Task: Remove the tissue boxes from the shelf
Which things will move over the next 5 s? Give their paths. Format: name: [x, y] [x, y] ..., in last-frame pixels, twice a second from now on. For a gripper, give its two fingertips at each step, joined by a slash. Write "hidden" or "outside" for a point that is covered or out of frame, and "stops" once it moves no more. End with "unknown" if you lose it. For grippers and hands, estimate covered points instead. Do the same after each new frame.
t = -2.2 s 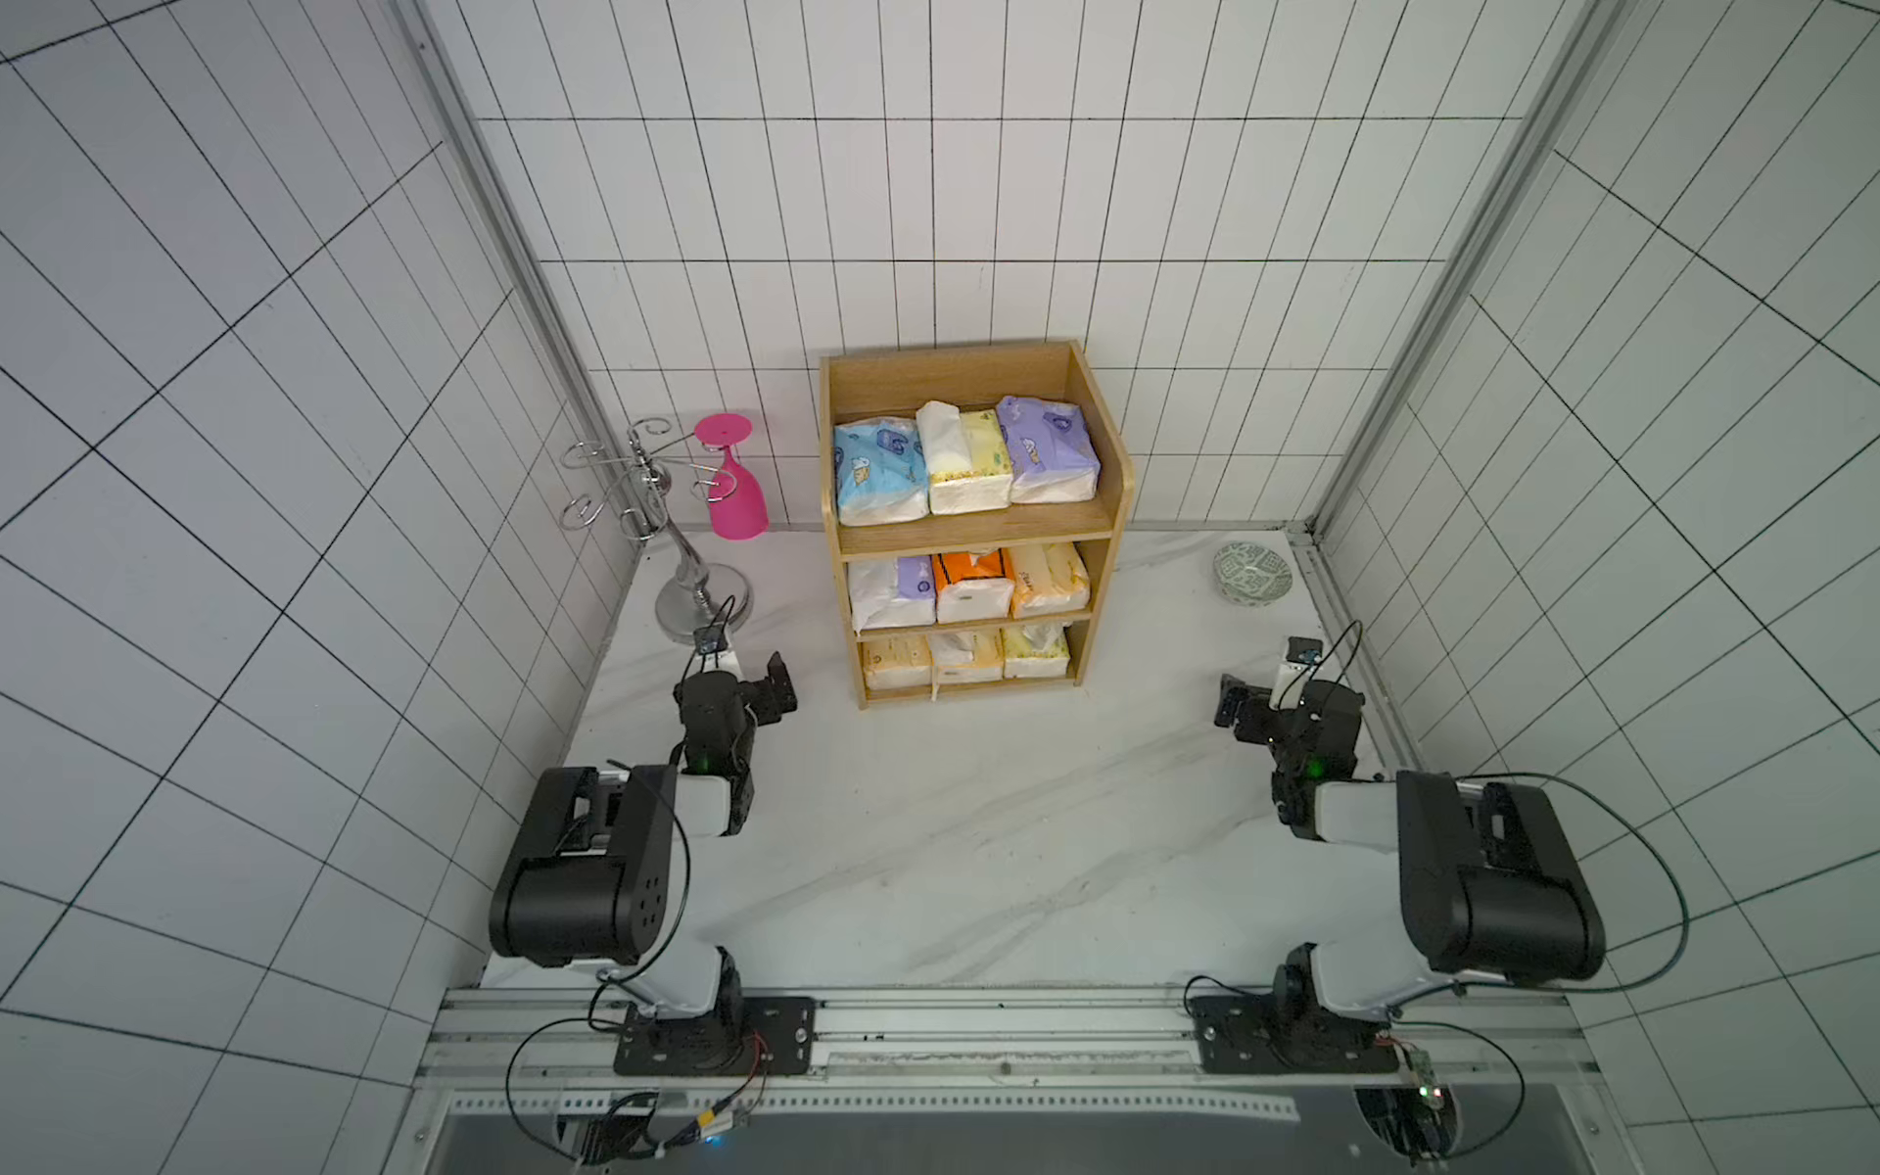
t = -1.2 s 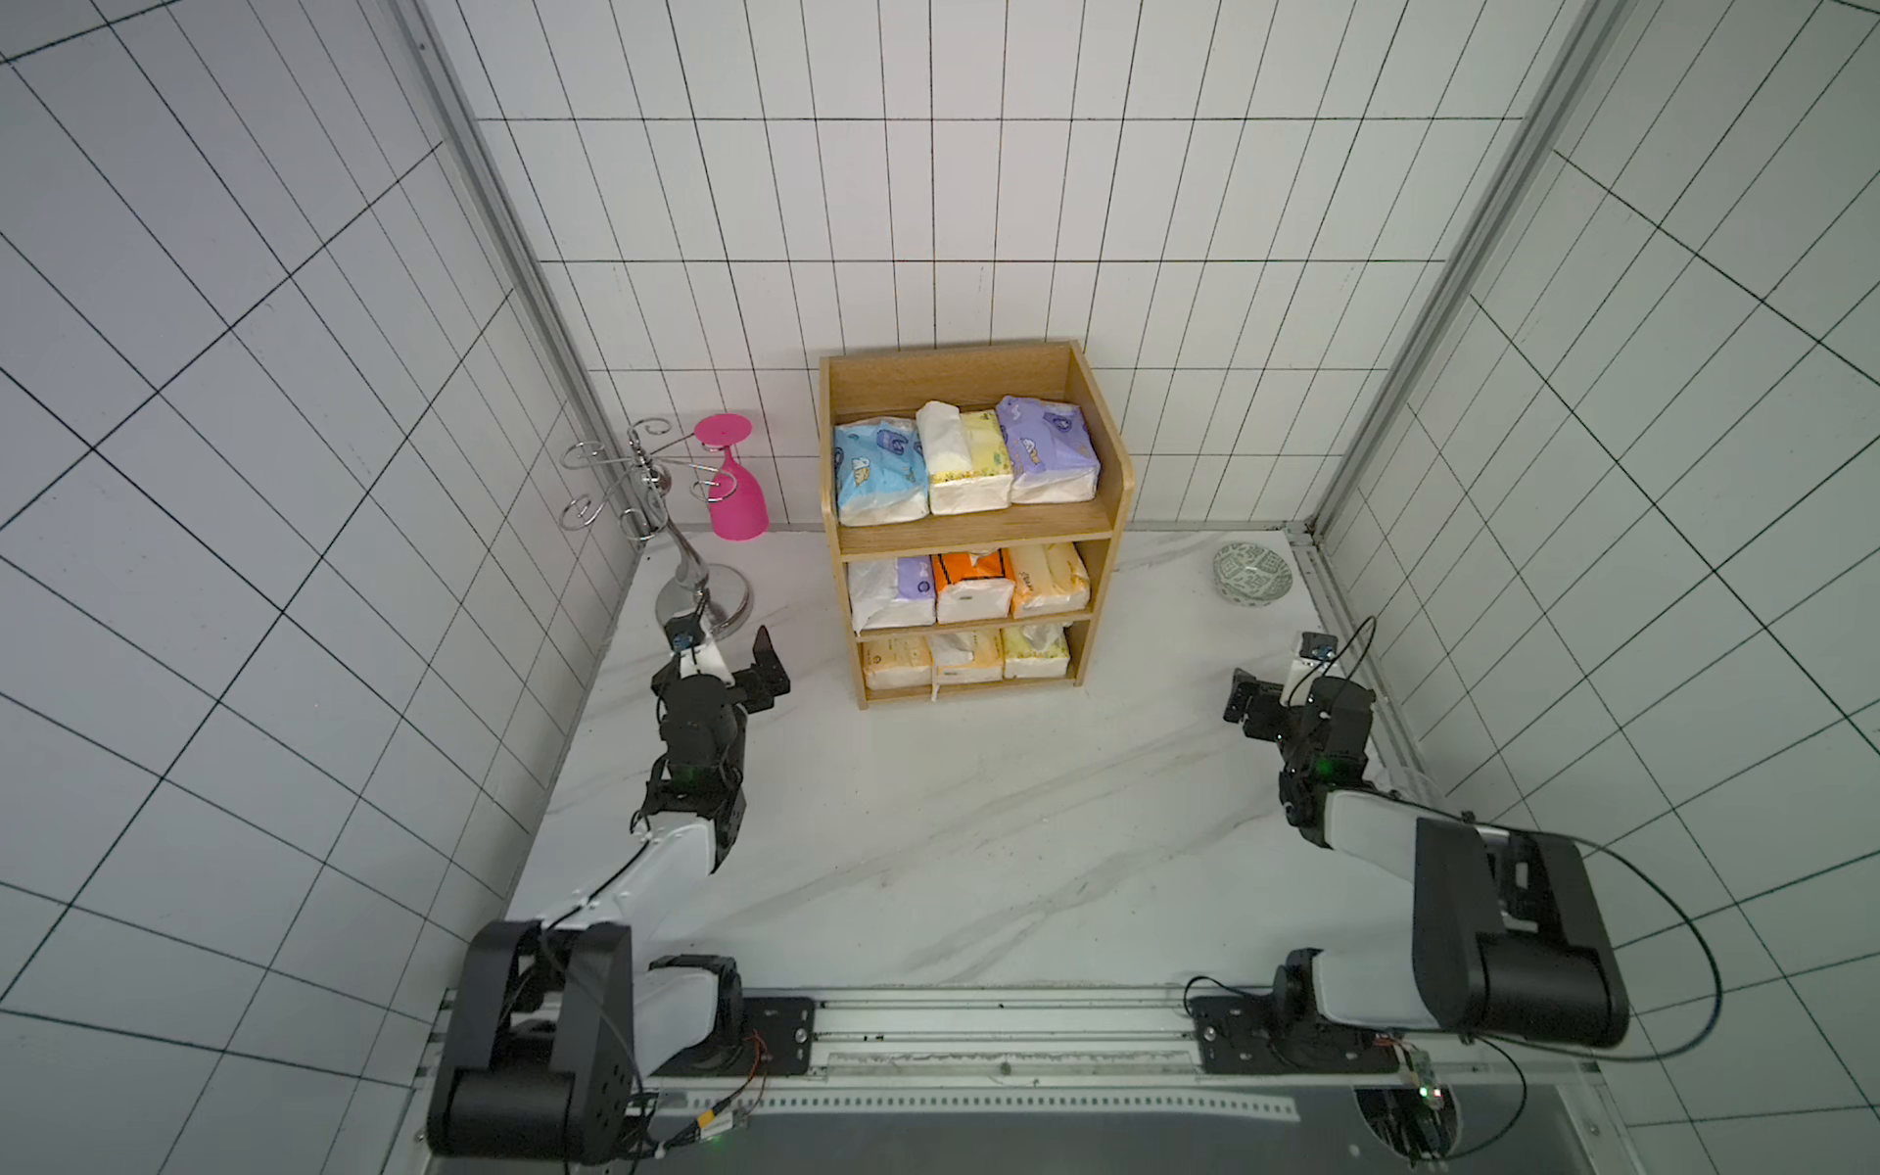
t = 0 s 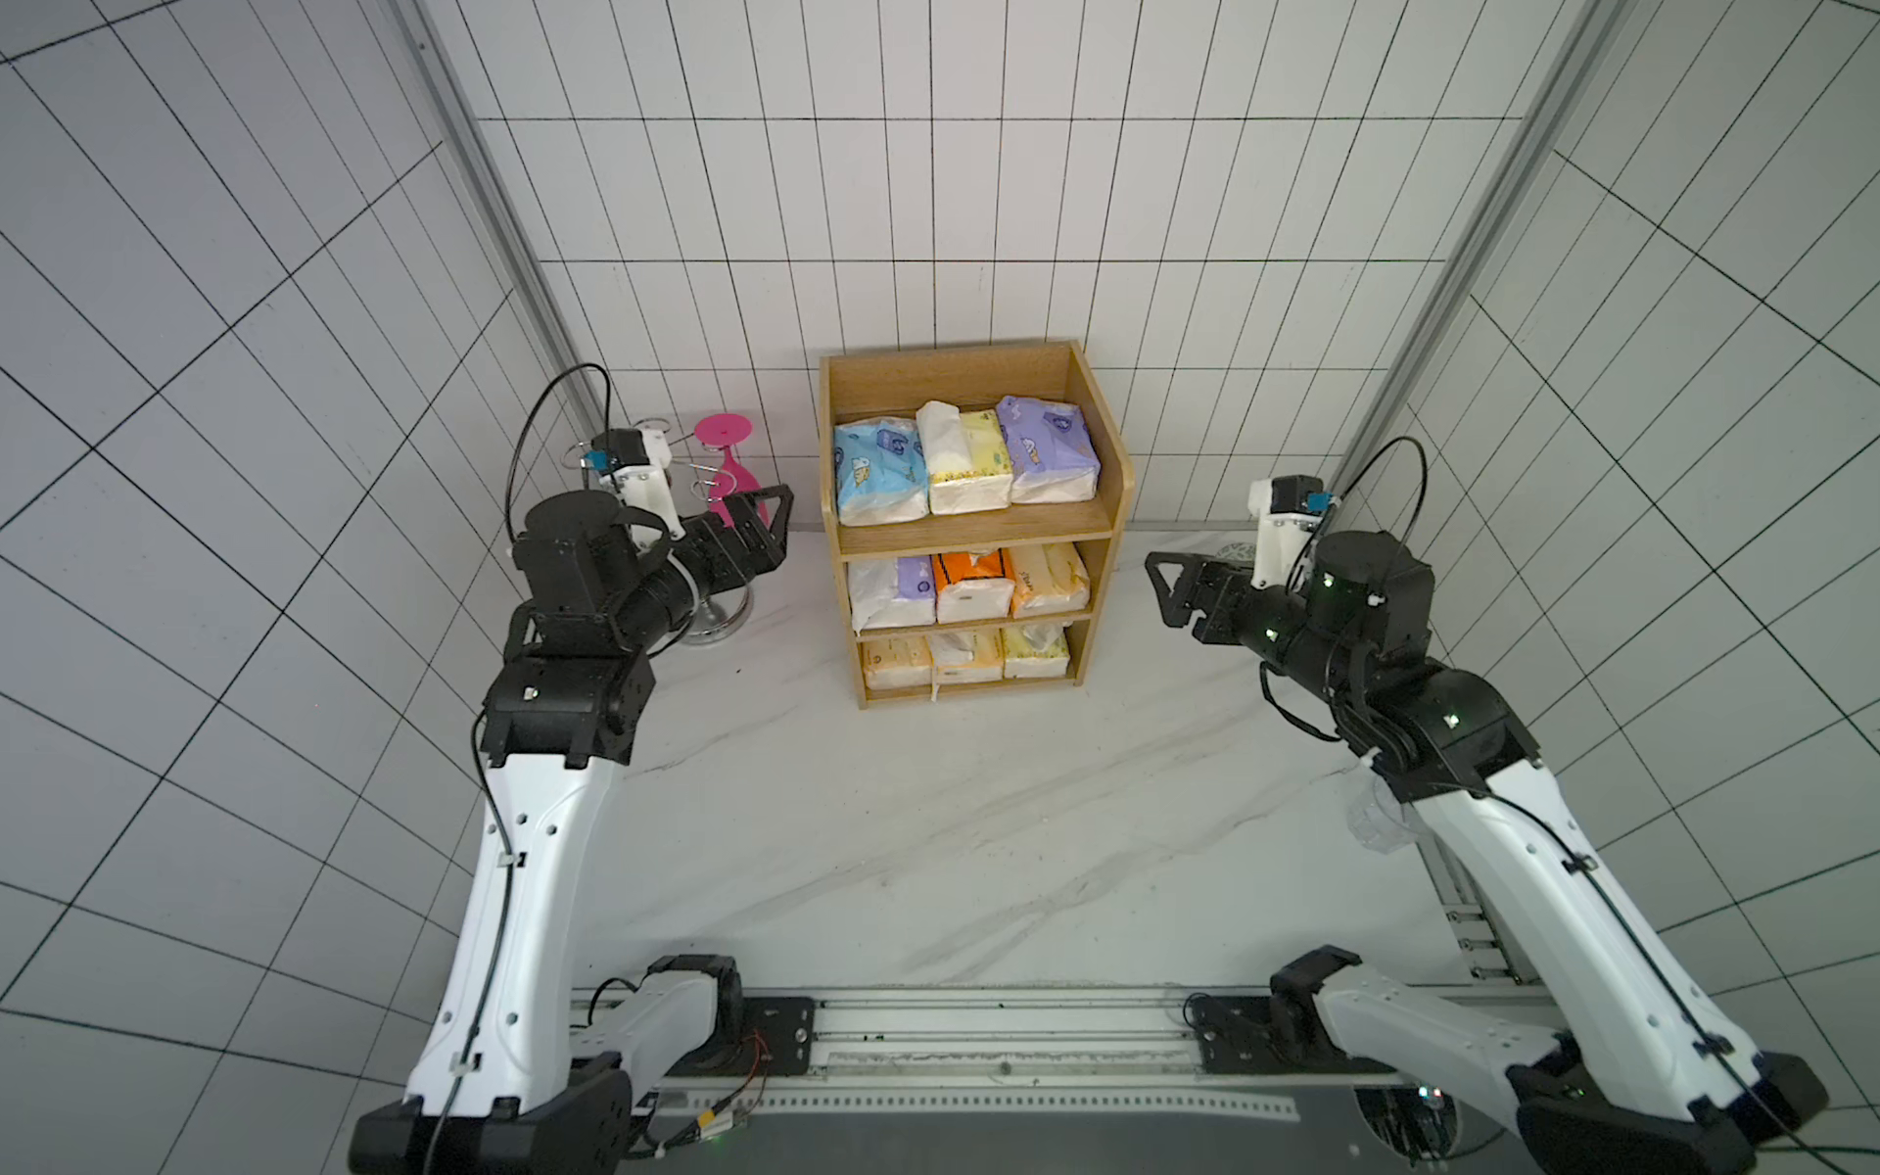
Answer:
blue tissue pack: [881, 470] [881, 470] [881, 470] [881, 470] [879, 466] [885, 468] [899, 526] [904, 639] [903, 769] [902, 882] [902, 884]
robot's left gripper: [718, 517]/[787, 492] [745, 565]/[819, 552] [715, 580]/[785, 561] [704, 572]/[768, 550] [706, 575]/[770, 553] [703, 575]/[767, 553] [705, 596]/[764, 573] [736, 659]/[795, 642] [765, 738]/[823, 719] [777, 778]/[832, 756] [794, 806]/[848, 778]
robot's right gripper: [1147, 560]/[1208, 567] [1020, 528]/[1072, 525] [940, 514]/[985, 516] [909, 490]/[947, 496] [905, 487]/[915, 489] [913, 489]/[917, 489] [943, 542]/[946, 541] [974, 659]/[977, 657] [977, 795]/[979, 793] [949, 893]/[972, 877] [966, 866]/[992, 851]

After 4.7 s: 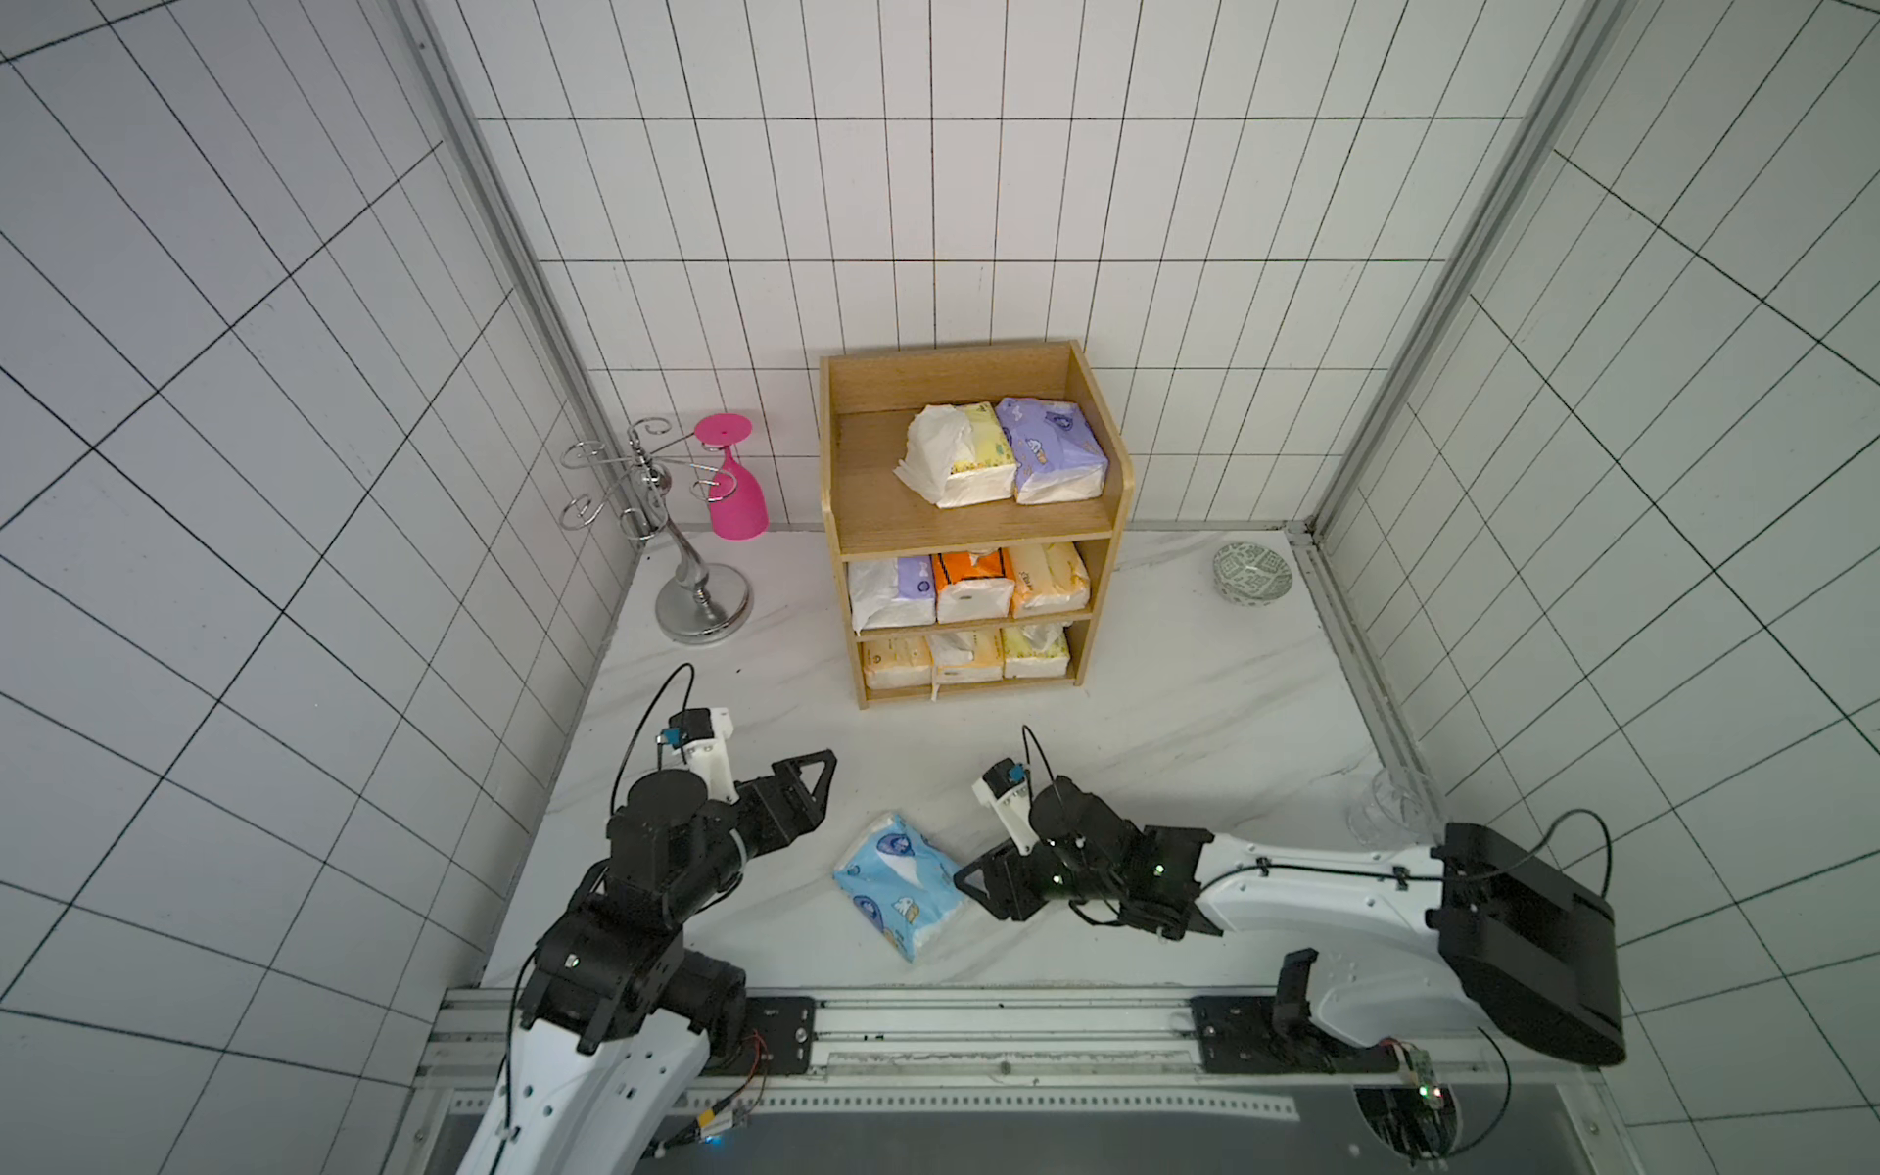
robot's left gripper: [778, 780]/[833, 756] [805, 829]/[860, 800] [835, 867]/[894, 840] [872, 848]/[928, 822] [852, 833]/[910, 811] [853, 868]/[912, 844] [840, 785]/[905, 769] [780, 602]/[845, 572] [813, 616]/[873, 592] [822, 627]/[881, 606] [814, 630]/[873, 611]
robot's right gripper: [955, 882]/[981, 865] [961, 884]/[986, 870] [949, 878]/[952, 876] [974, 884]/[996, 875] [1012, 870]/[1021, 867] [949, 896]/[956, 893] [996, 818]/[1020, 812] [1034, 565]/[1074, 567] [1003, 488]/[1044, 499] [970, 463]/[1004, 475] [972, 478]/[978, 480]

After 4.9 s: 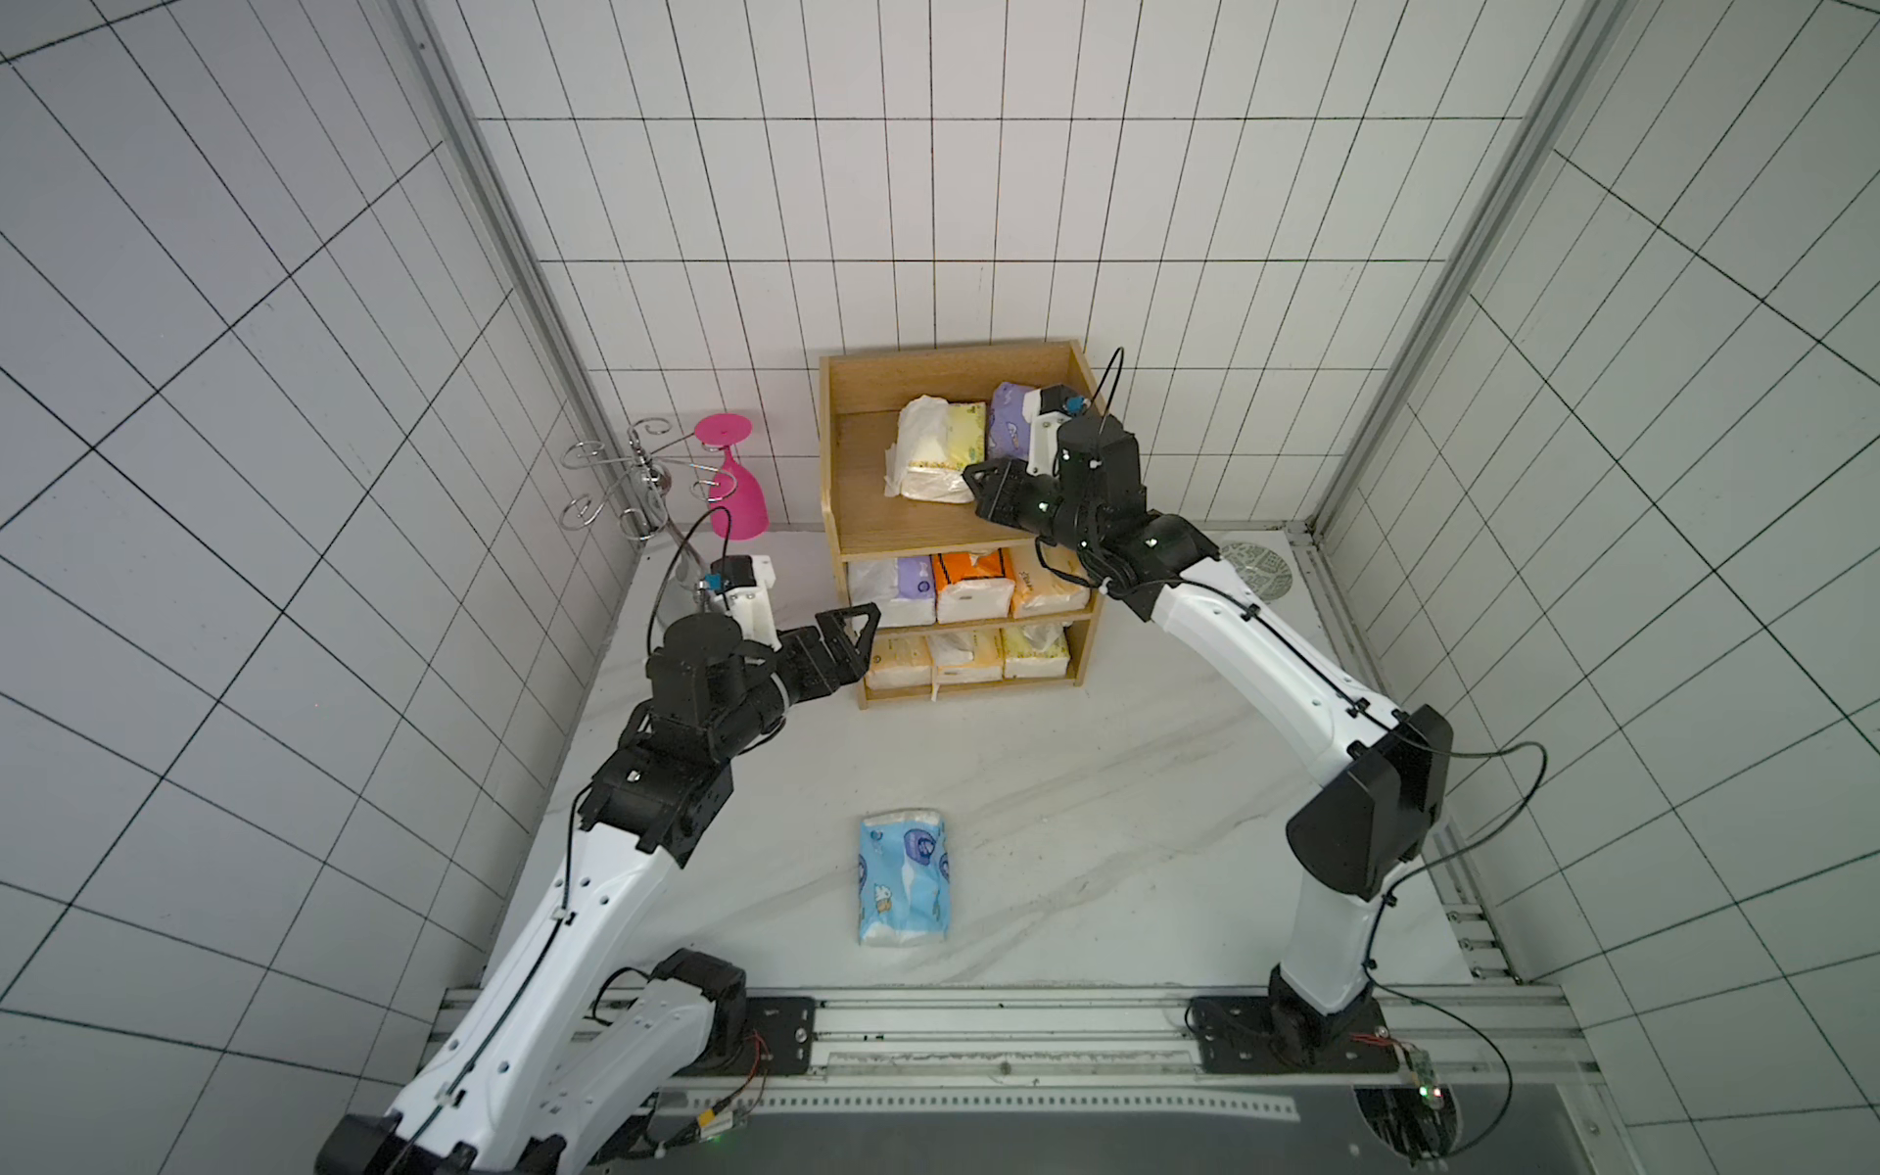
yellow and white tissue pack: [940, 449] [943, 496] [943, 496] [943, 496] [963, 621] [988, 777] [993, 828] [993, 849] [991, 849] stops
robot's left gripper: [816, 629]/[875, 610] [812, 635]/[869, 614] [836, 628]/[885, 610] [842, 631]/[891, 614] [872, 658]/[922, 649] [880, 756]/[935, 747] [849, 799]/[907, 787] [820, 819]/[881, 801] [812, 836]/[873, 818] [824, 840]/[882, 819] [834, 829]/[894, 806]
robot's right gripper: [969, 469]/[975, 471] [975, 512]/[998, 516] [971, 507]/[1004, 510] [976, 511]/[979, 512] [1014, 617]/[1019, 616] [1044, 799]/[1049, 797] [1032, 878]/[1056, 869] [1065, 840]/[1102, 833] [1033, 836]/[1069, 832] [992, 846]/[1022, 845] [990, 837]/[1023, 839]

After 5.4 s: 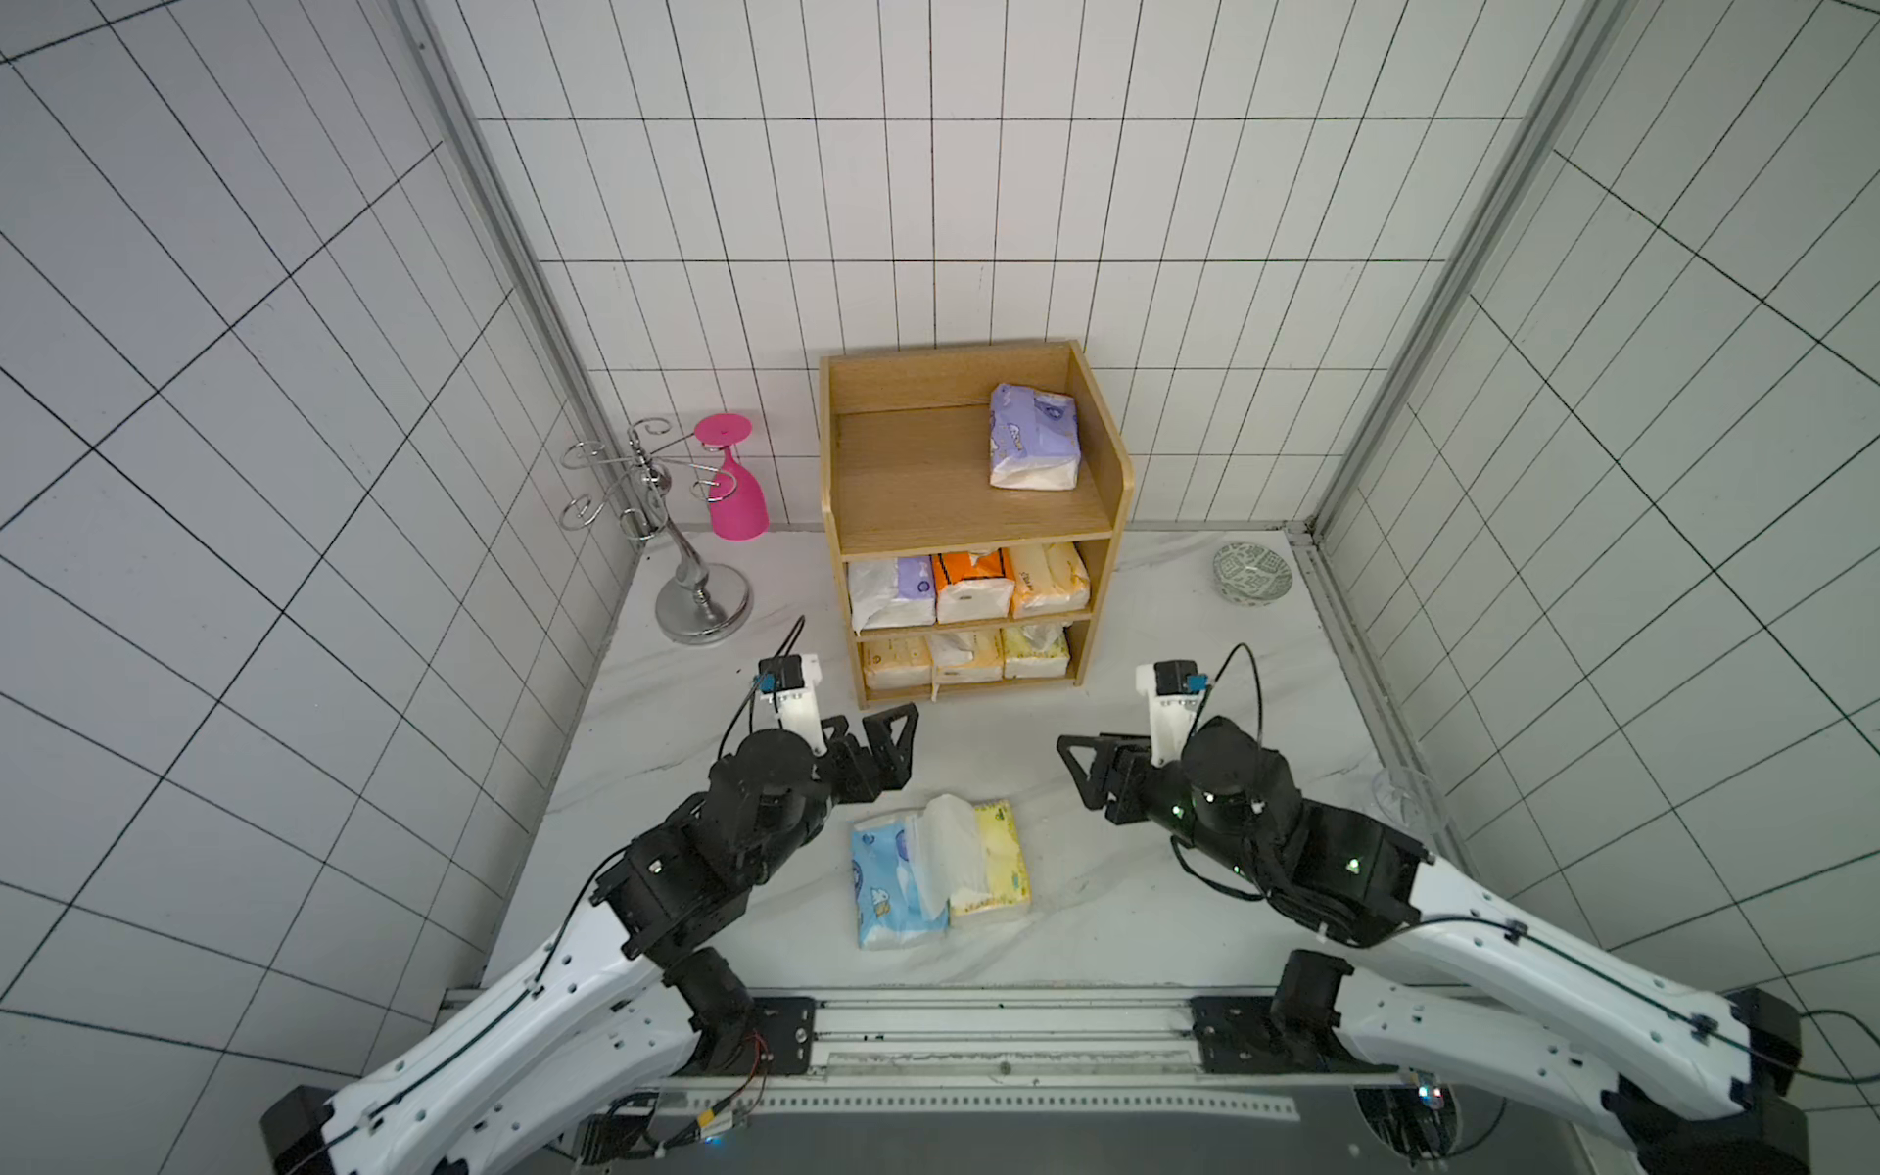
purple tissue pack: [1034, 435] [1034, 435] [1034, 435] [1029, 429] [1019, 420] [1018, 444] [1016, 468] stops
robot's left gripper: [845, 719]/[913, 709] [864, 587]/[929, 572] [873, 613]/[935, 597] [856, 628]/[915, 613] [849, 655]/[904, 637] [847, 666]/[901, 648] [852, 682]/[903, 661] [870, 688]/[922, 670] stops
robot's right gripper: [1060, 741]/[1100, 740] [1045, 534]/[1095, 533] [1029, 468]/[1081, 477] [1006, 457]/[1057, 467] [1009, 450]/[1044, 456] [1015, 459]/[1018, 459] [1011, 515]/[1029, 514] [1028, 472]/[1075, 471] [996, 494]/[1041, 491] [1030, 466]/[1078, 464] [1029, 488]/[1077, 487]

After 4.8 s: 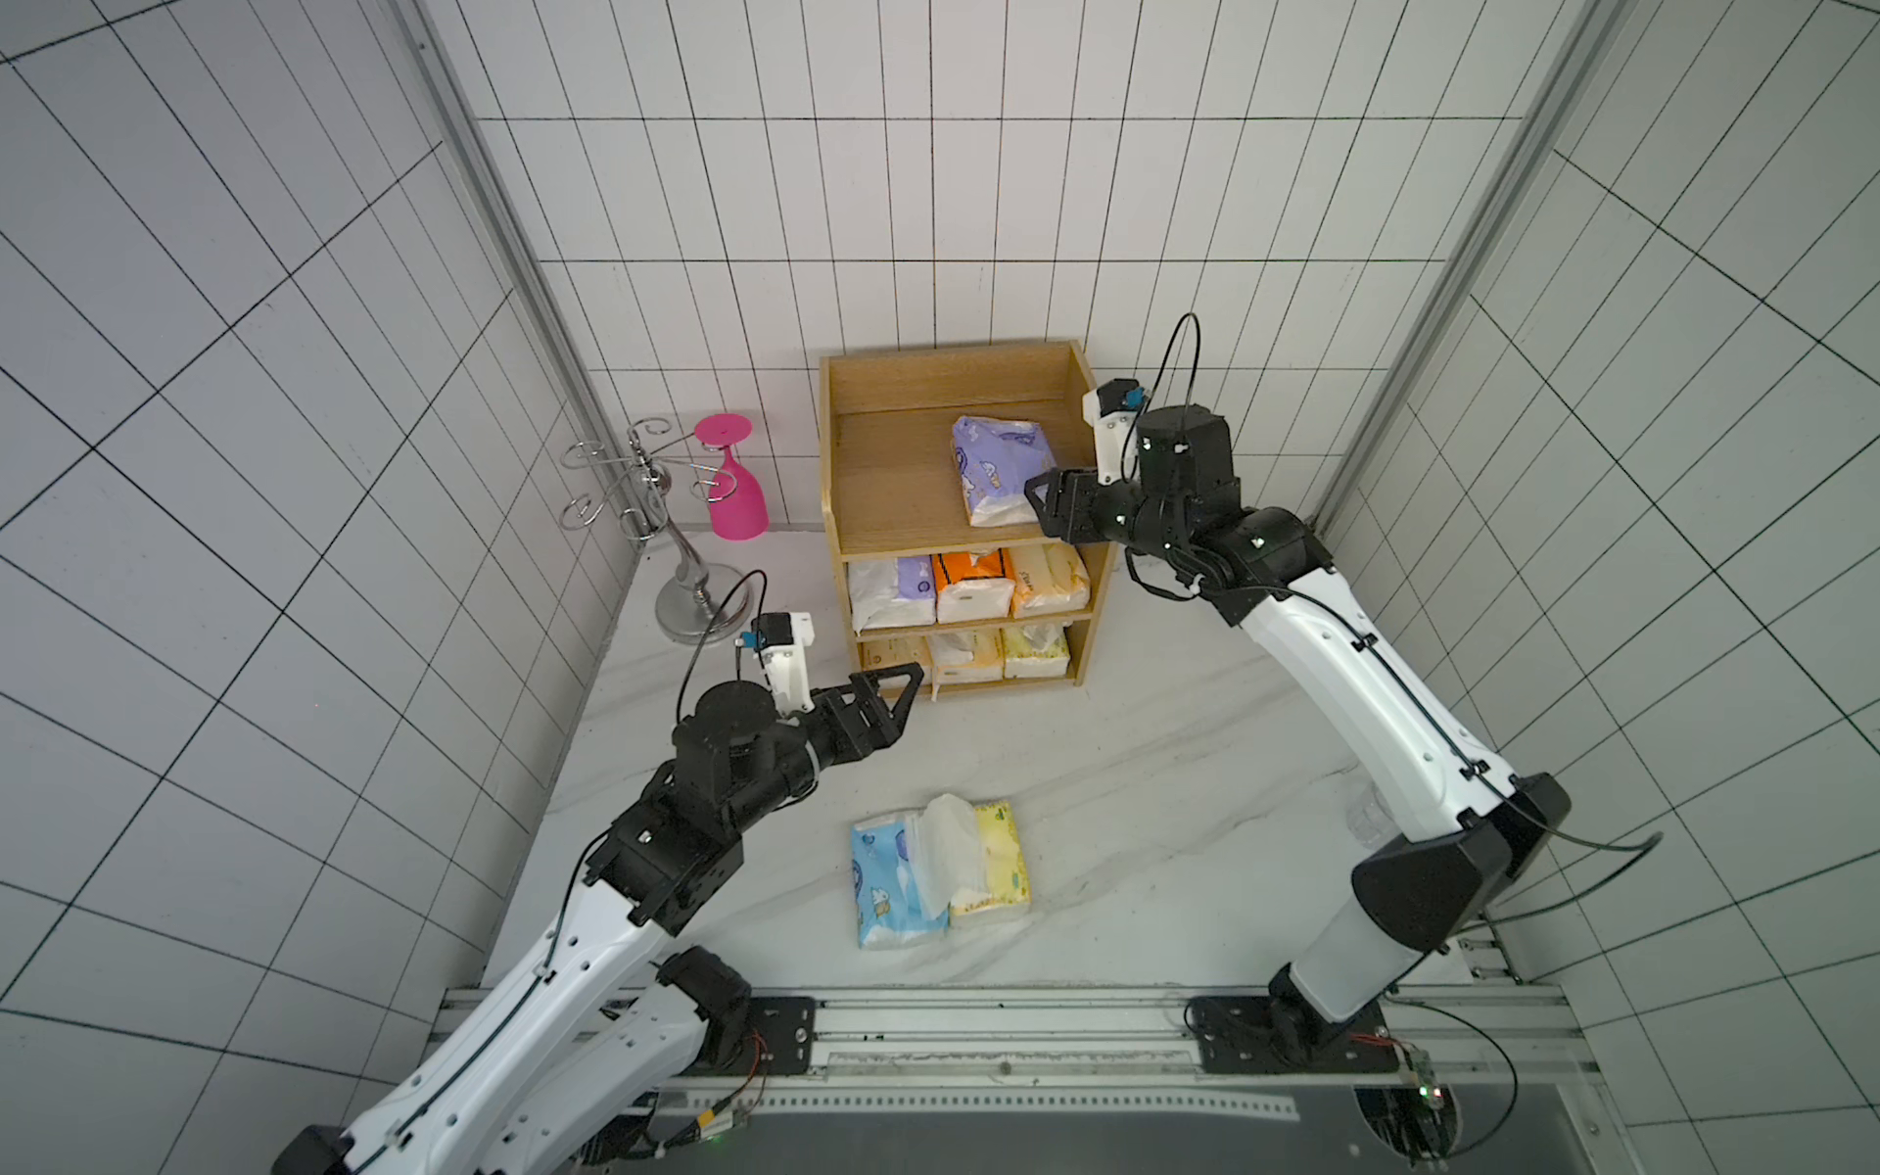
purple tissue pack: [1005, 470] [1003, 470] [996, 490] [1027, 589] [1066, 733] [1081, 827] [1081, 852] [1066, 852] stops
robot's left gripper: [867, 686]/[918, 669] [867, 688]/[919, 672] [862, 695]/[912, 679] [916, 714]/[966, 702] [909, 761]/[960, 752] [886, 808]/[939, 794] [861, 807]/[914, 790] [810, 811]/[865, 792] [818, 802]/[878, 782] [811, 762]/[866, 732] [840, 745]/[891, 720]
robot's right gripper: [1031, 485]/[1079, 483] [1024, 482]/[1056, 481] [1036, 491]/[1040, 491] [1073, 613]/[1076, 612] [1114, 740]/[1117, 739] [1121, 845]/[1134, 843] [1116, 845]/[1162, 842] [1059, 837]/[1101, 834] [1054, 843]/[1094, 841] [1063, 731]/[1105, 735] [1069, 608]/[1103, 629]

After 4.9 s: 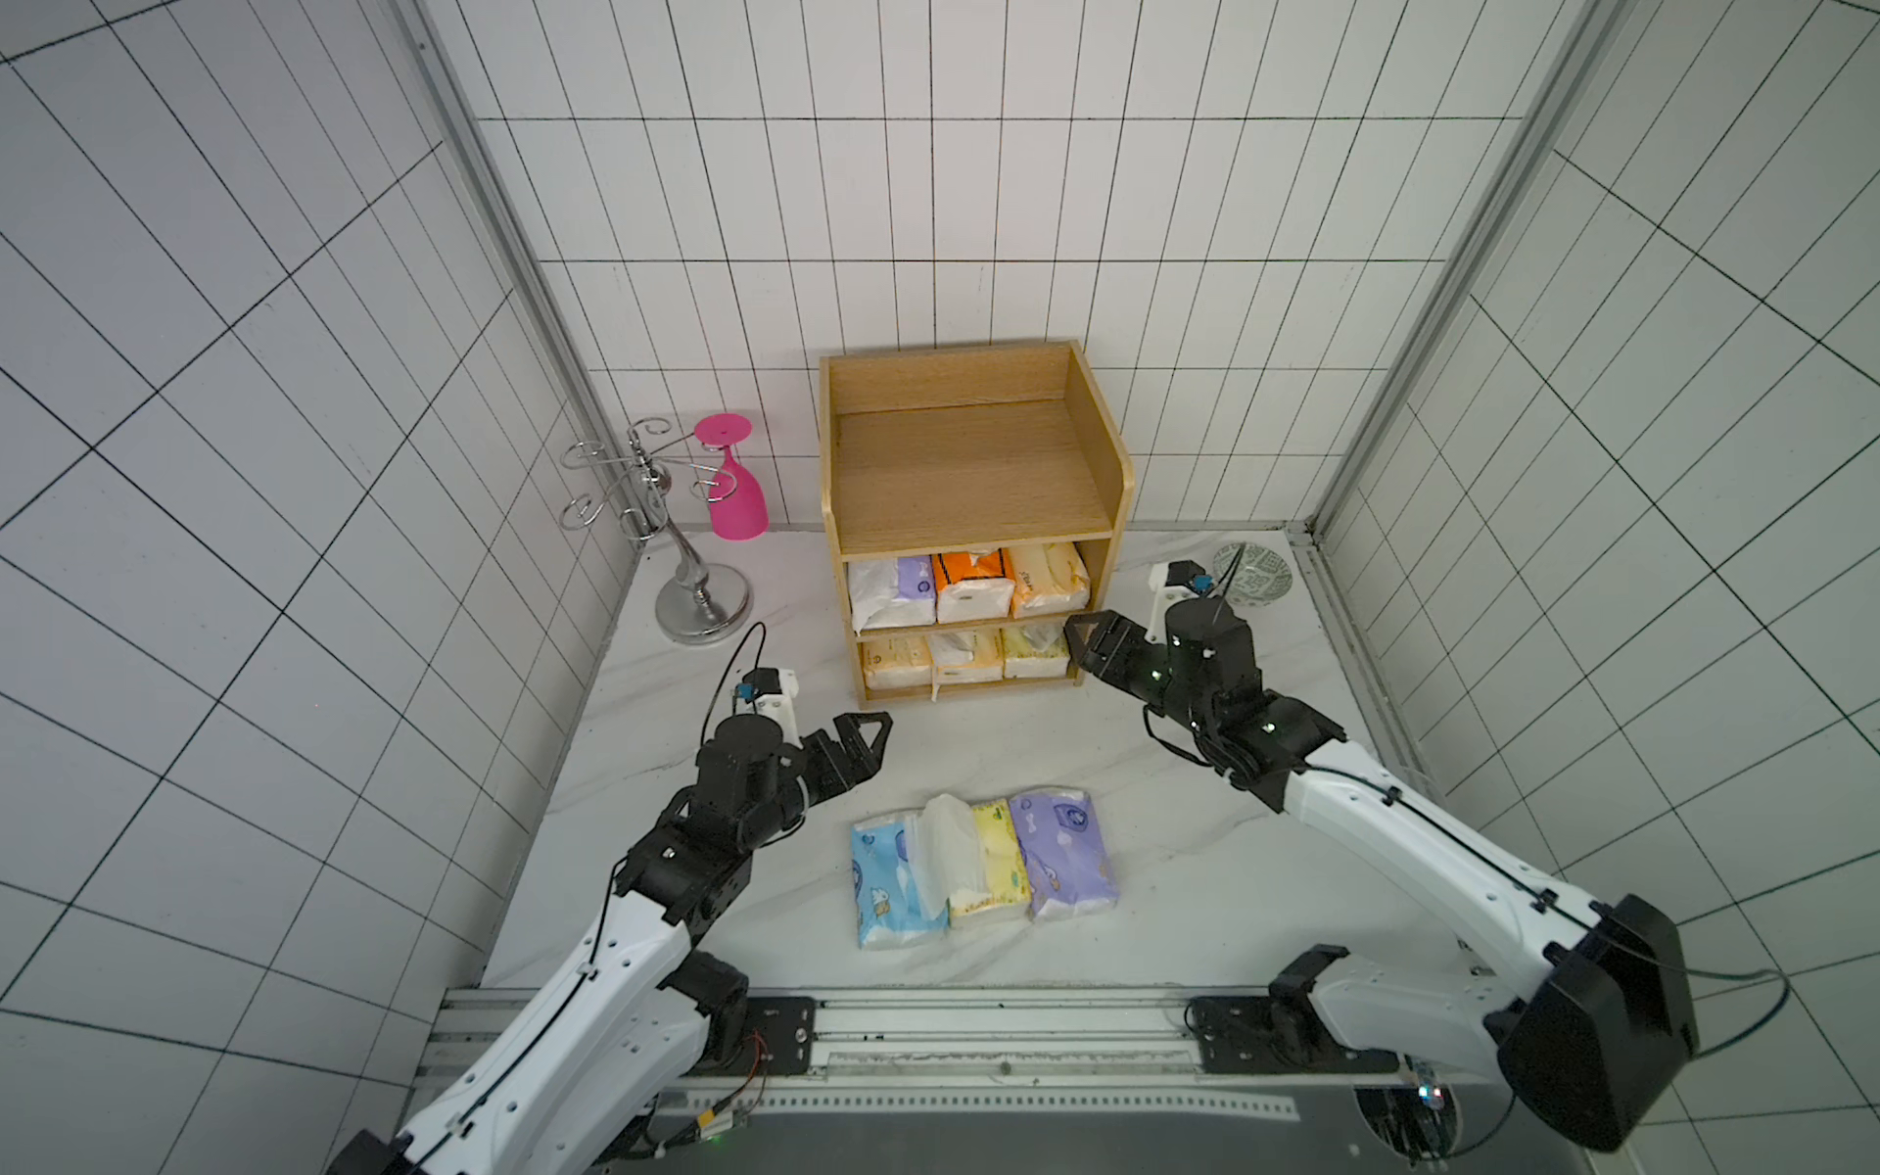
pale orange tissue pack: [1046, 576] [1045, 575] [1043, 573] [1048, 577] [1055, 601] [1086, 677] [1139, 775] [1145, 798] [1150, 804] [1142, 824] [1141, 832]
robot's left gripper: [837, 744]/[888, 719] [840, 752]/[889, 728] [839, 756]/[886, 734] [838, 760]/[884, 737] [849, 768]/[891, 741] [892, 789]/[943, 770] [898, 782]/[955, 766] [884, 769]/[942, 754] [859, 784]/[916, 768] stops
robot's right gripper: [1071, 620]/[1105, 639] [1058, 590]/[1086, 616] [1050, 584]/[1069, 607] [1056, 593]/[1058, 595] [1064, 621]/[1065, 623] [1105, 709]/[1107, 711] [1162, 815]/[1165, 816] [1169, 831]/[1212, 847] [1129, 768]/[1176, 772] [1109, 803]/[1148, 810] [1118, 806]/[1158, 820]

